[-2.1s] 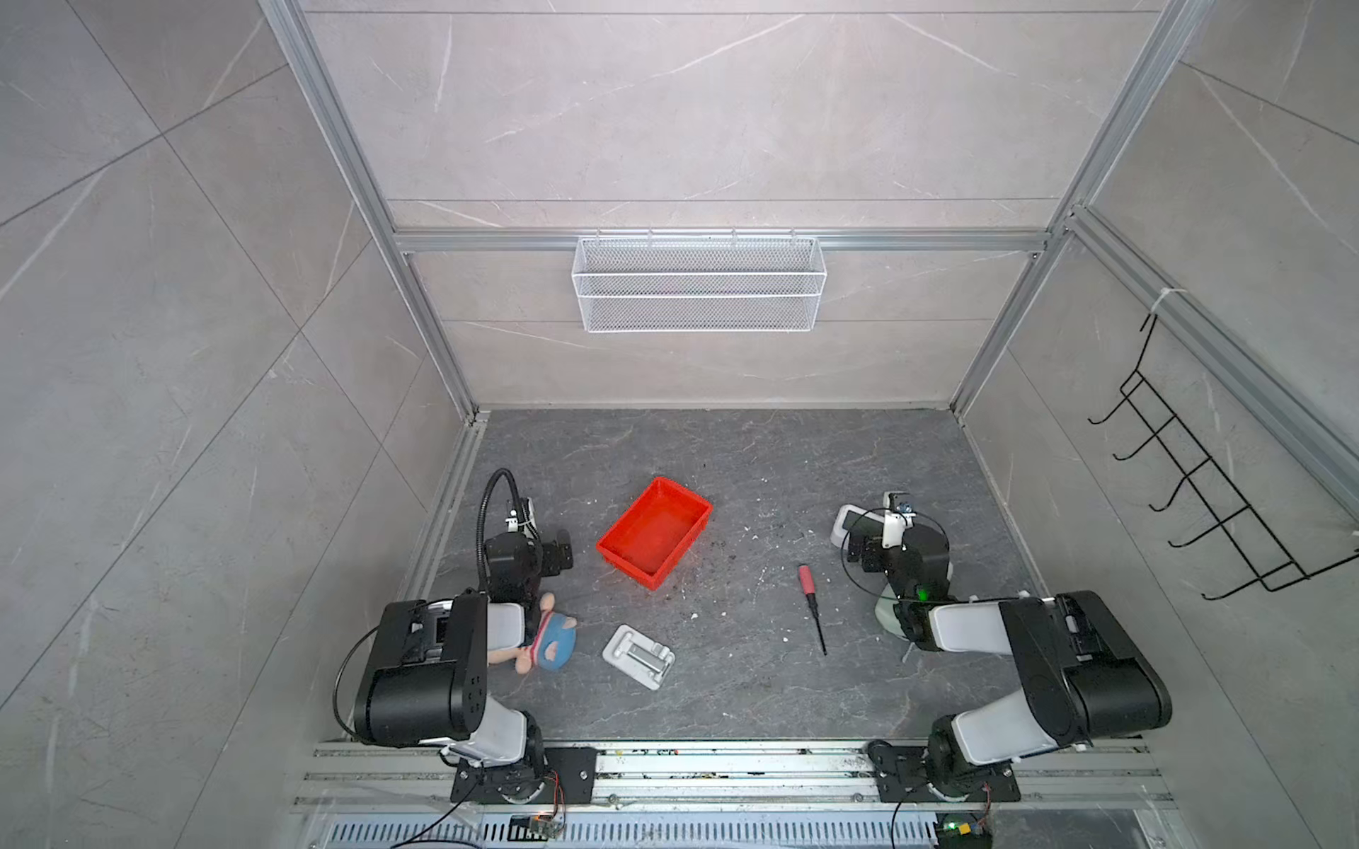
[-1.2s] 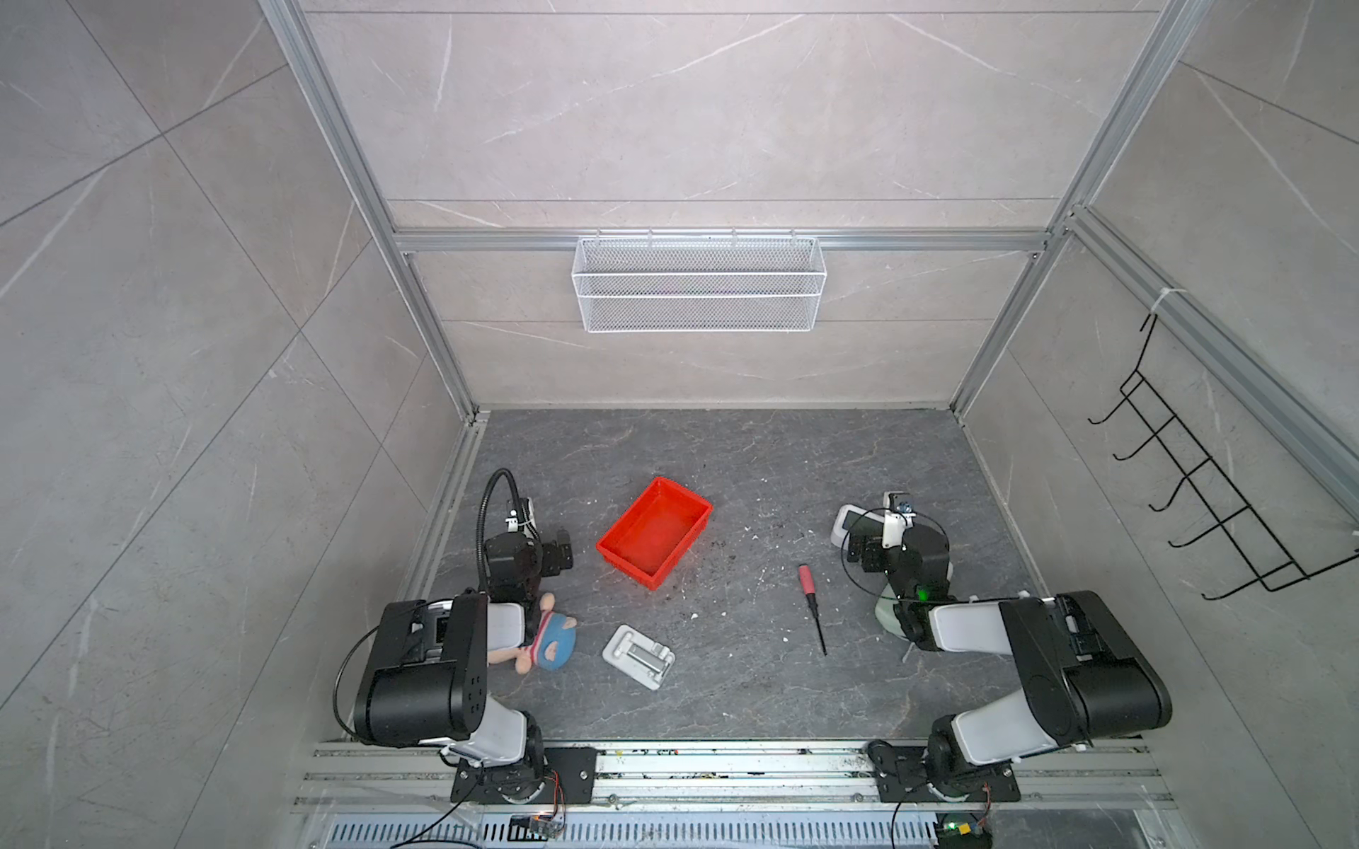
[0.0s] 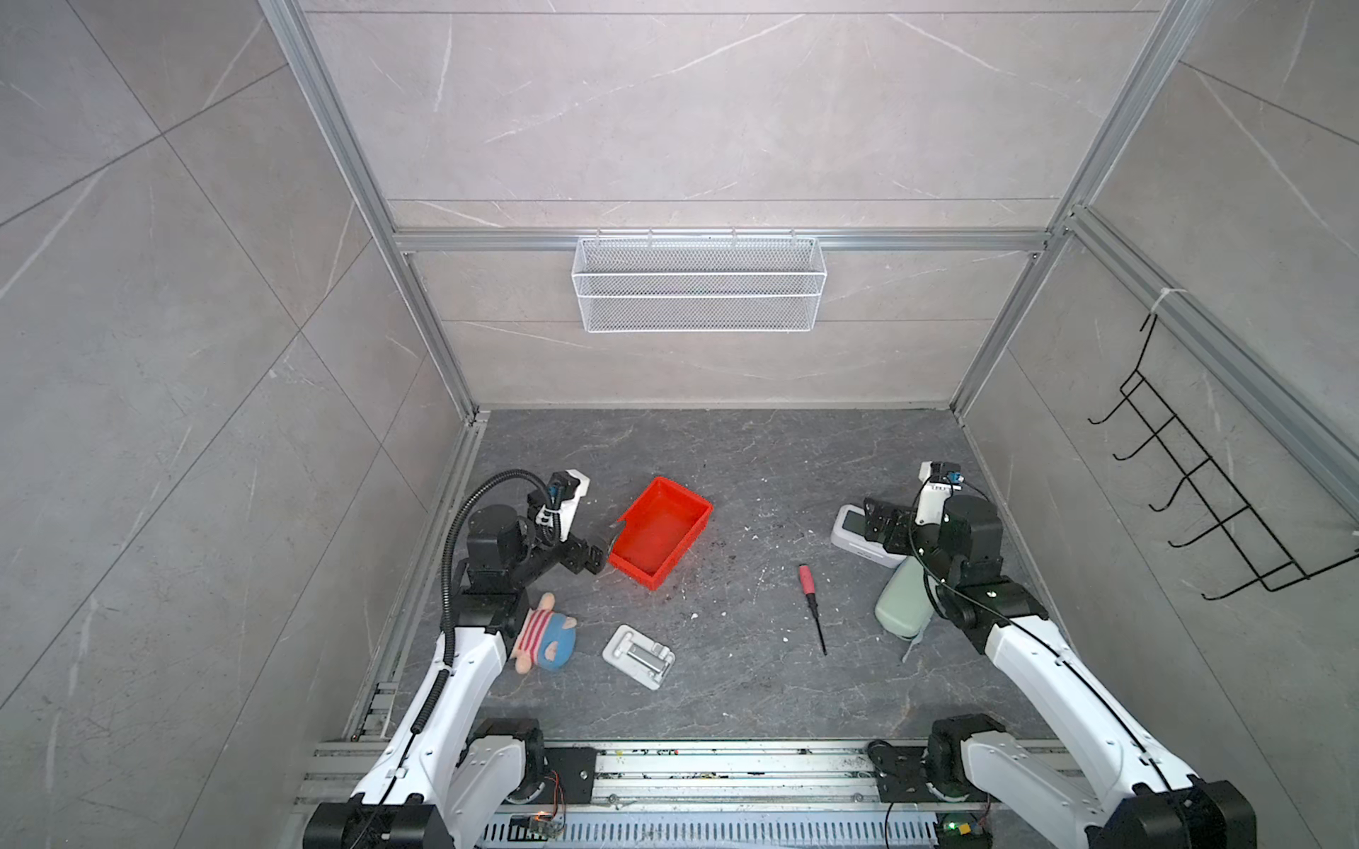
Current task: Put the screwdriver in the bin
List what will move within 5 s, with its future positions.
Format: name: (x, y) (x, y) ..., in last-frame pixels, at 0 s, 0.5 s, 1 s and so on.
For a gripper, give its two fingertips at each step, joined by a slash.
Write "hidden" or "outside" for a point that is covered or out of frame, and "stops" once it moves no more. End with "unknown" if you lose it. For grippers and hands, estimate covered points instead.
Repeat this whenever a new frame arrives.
red-handled screwdriver: (811, 605) (811, 605) (811, 605) (811, 605) (809, 605) (809, 595) (809, 579) (777, 539) (749, 515) (739, 505) (736, 503)
robot's left gripper: (580, 492)/(623, 523) (653, 537)/(674, 590) (656, 547)/(676, 601) (655, 557)/(675, 610) (655, 557)/(676, 609) (656, 558)/(676, 609) (658, 541)/(684, 583) (668, 486)/(703, 499) (723, 488)/(747, 496) (747, 495)/(753, 498) (749, 497)/(752, 498)
robot's right gripper: (866, 501)/(916, 506) (812, 531)/(863, 531) (783, 578)/(829, 577) (785, 572)/(815, 570) (799, 576)/(808, 575) (799, 575)/(808, 574) (799, 543)/(808, 543) (769, 493)/(776, 492) (739, 467)/(744, 466) stops

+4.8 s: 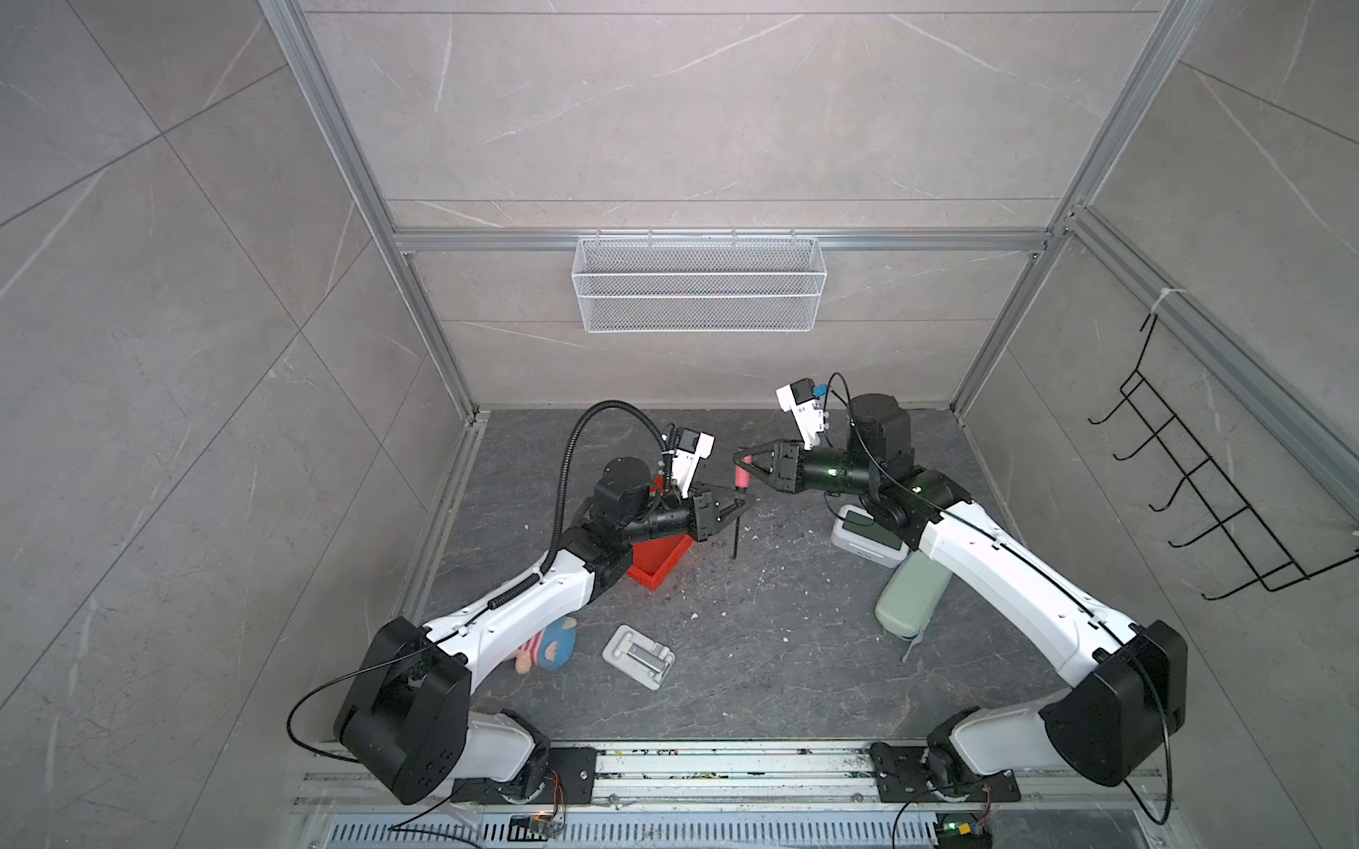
red-handled screwdriver: (739, 505) (733, 501) (701, 495) (676, 501) (656, 512) (648, 523) stops
robot's left gripper: (750, 496)/(753, 498) (743, 501)/(746, 502) (708, 495)/(712, 496) (671, 500)/(675, 502) (660, 515)/(664, 517) (656, 533)/(660, 536) (650, 526)/(667, 537) (643, 491)/(676, 509) (601, 485)/(649, 506) (528, 517)/(580, 521) (519, 530)/(570, 531)
robot's right gripper: (735, 458)/(740, 458) (738, 463)/(756, 457) (733, 491)/(763, 463) (695, 544)/(726, 496) (691, 549)/(724, 504) (693, 552)/(726, 507) (693, 554)/(726, 509) (700, 543)/(737, 501) (738, 510)/(789, 482) (799, 504)/(854, 486) (841, 521)/(894, 512)

